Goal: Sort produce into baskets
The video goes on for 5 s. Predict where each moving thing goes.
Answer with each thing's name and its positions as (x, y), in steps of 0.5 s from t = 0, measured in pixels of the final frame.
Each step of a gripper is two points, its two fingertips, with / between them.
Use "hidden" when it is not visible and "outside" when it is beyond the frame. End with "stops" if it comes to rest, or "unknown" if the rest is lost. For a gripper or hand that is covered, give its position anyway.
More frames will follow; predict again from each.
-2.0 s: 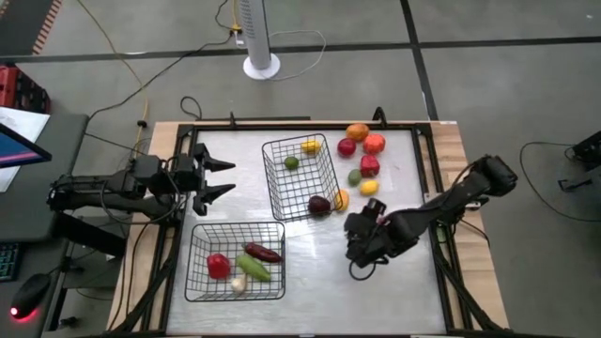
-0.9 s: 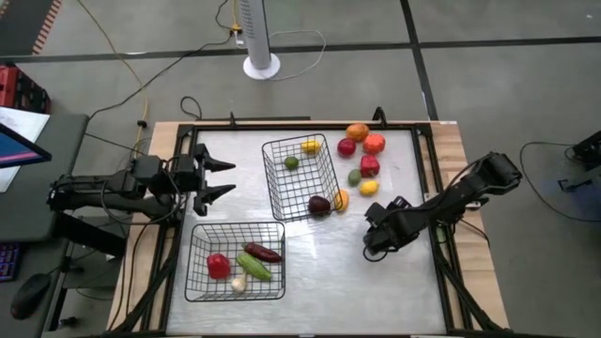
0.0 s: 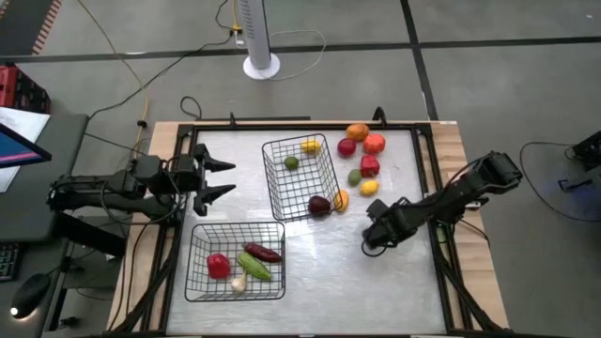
small red strawberry: hidden hidden hidden hidden (300, 256) (285, 268) (273, 278) stops
robot's left gripper: (235, 167)/(236, 185) (235, 168)/(236, 186) (235, 168)/(236, 186) (235, 167)/(235, 186) (235, 167)/(236, 185) (235, 168)/(236, 186) (236, 168)/(236, 186) (235, 168)/(236, 186) (236, 168)/(236, 186) (258, 196)/(255, 213) (263, 239)/(255, 257)
robot's right gripper: (376, 226)/(389, 213) (375, 227)/(385, 218) (378, 225)/(384, 220) (331, 248)/(334, 240) (295, 256)/(295, 246) (273, 267)/(270, 253) (274, 263)/(272, 247) (276, 265)/(274, 248) (280, 261)/(278, 244) (330, 230)/(334, 214) (350, 226)/(355, 212)

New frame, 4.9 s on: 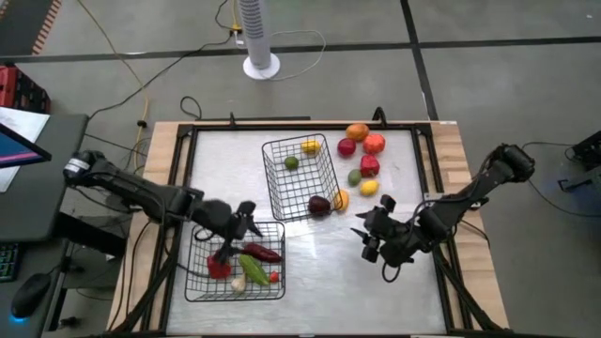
red bell pepper: (218, 266) (218, 266) (218, 268) (218, 268) (218, 269) (218, 269) (220, 269) (223, 278) (229, 272) (227, 275) (225, 277)
robot's left gripper: (262, 238)/(254, 254) (269, 255)/(264, 272) (270, 261)/(265, 274) (276, 273)/(273, 282) (275, 279)/(272, 287) (278, 270)/(272, 277) (279, 277)/(273, 284) (276, 276)/(271, 282) (269, 271)/(264, 278) (264, 273)/(260, 280) (273, 273)/(269, 281)
robot's right gripper: (351, 229)/(356, 215) (347, 216)/(354, 202) stops

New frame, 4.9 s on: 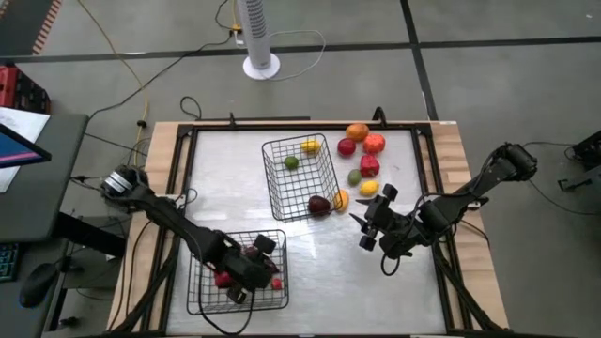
small red strawberry: (276, 284) (276, 285) (277, 286) (277, 287) hidden hidden hidden (295, 193) (302, 171) (303, 167) (305, 162)
robot's left gripper: (271, 270)/(267, 278) (279, 278)/(276, 287) (281, 281)/(274, 294) (282, 277)/(276, 290) (278, 278)/(274, 286) (267, 280)/(264, 287) (274, 251)/(271, 259) (298, 184)/(299, 194) (304, 172)/(305, 191) (272, 179)/(273, 199) (265, 180)/(266, 200)
robot's right gripper: (350, 214)/(357, 200) (350, 214)/(357, 200) (350, 213)/(356, 200) (350, 213)/(356, 199) (350, 213)/(356, 199) (350, 213)/(356, 199) (349, 213)/(356, 199) (349, 213)/(356, 200) (348, 208)/(356, 195) (354, 195)/(365, 183) (357, 186)/(374, 175)

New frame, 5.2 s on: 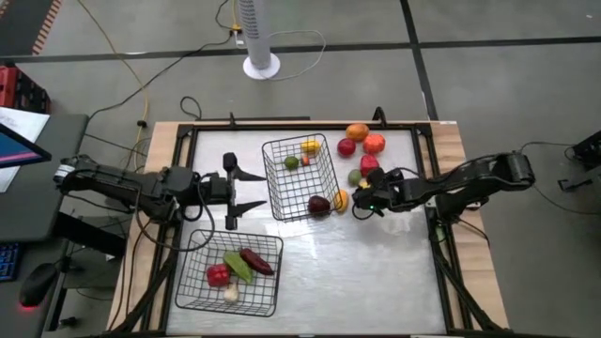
yellow lemon: (369, 188) hidden hidden (332, 191) (312, 189) (299, 180) (295, 175) stops
dull green lime: (354, 177) (354, 177) (354, 177) (354, 177) (354, 177) (354, 177) (354, 177) (354, 177) (353, 177) (347, 177) (342, 177)
robot's left gripper: (266, 180)/(267, 200) (265, 176)/(267, 195) (253, 170)/(256, 189) stops
robot's right gripper: (357, 185)/(375, 175) (359, 193)/(376, 184) (359, 197)/(373, 188) (317, 196)/(328, 180) (302, 204)/(313, 183) (333, 193)/(348, 176) (354, 184)/(372, 174) (344, 180)/(362, 174) (346, 181)/(362, 175) (351, 180)/(362, 174) (339, 183)/(348, 175)

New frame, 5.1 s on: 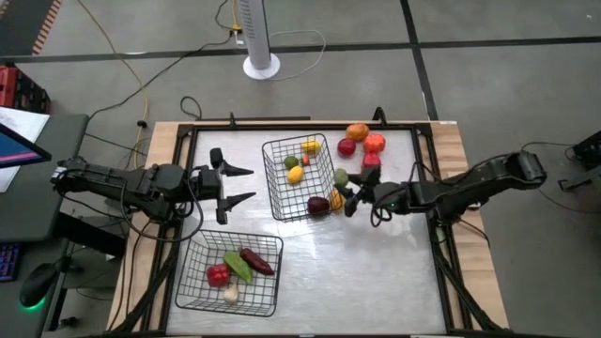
dull green lime: (341, 177) (324, 186) (309, 208) (289, 212) stops
yellow-orange mango: (336, 199) (336, 199) (336, 199) (336, 199) (336, 199) (336, 199) (336, 199) (336, 199) (336, 199) (341, 193) (348, 185)
robot's right gripper: (334, 184)/(343, 175) (318, 195)/(326, 181) (332, 194)/(343, 179) (347, 204)/(358, 190) (338, 210)/(350, 191) (335, 211)/(346, 193) (331, 208)/(341, 189) (330, 208)/(336, 190) (331, 208)/(337, 193) (341, 209)/(347, 194) (346, 187)/(356, 174)

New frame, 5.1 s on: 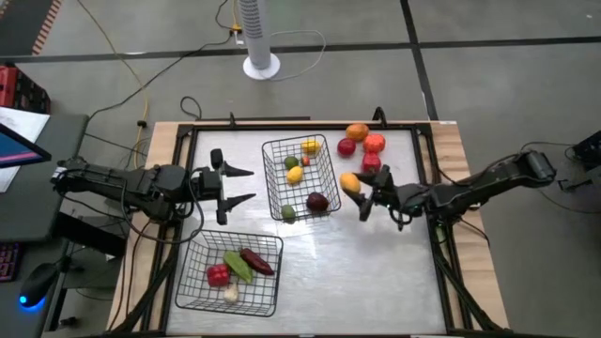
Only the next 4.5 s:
yellow-orange mango: (349, 183) (330, 194) (311, 208) stops
dark purple apple: (317, 203) (317, 200) (316, 186) (316, 192) stops
robot's right gripper: (343, 189)/(351, 175) (324, 198)/(333, 179) (348, 176)/(366, 163) (357, 165)/(378, 157) (358, 170)/(379, 162) (361, 171)/(377, 164) (363, 168)/(371, 164) (358, 178)/(368, 168) (354, 180)/(359, 168) (353, 172)/(357, 163)

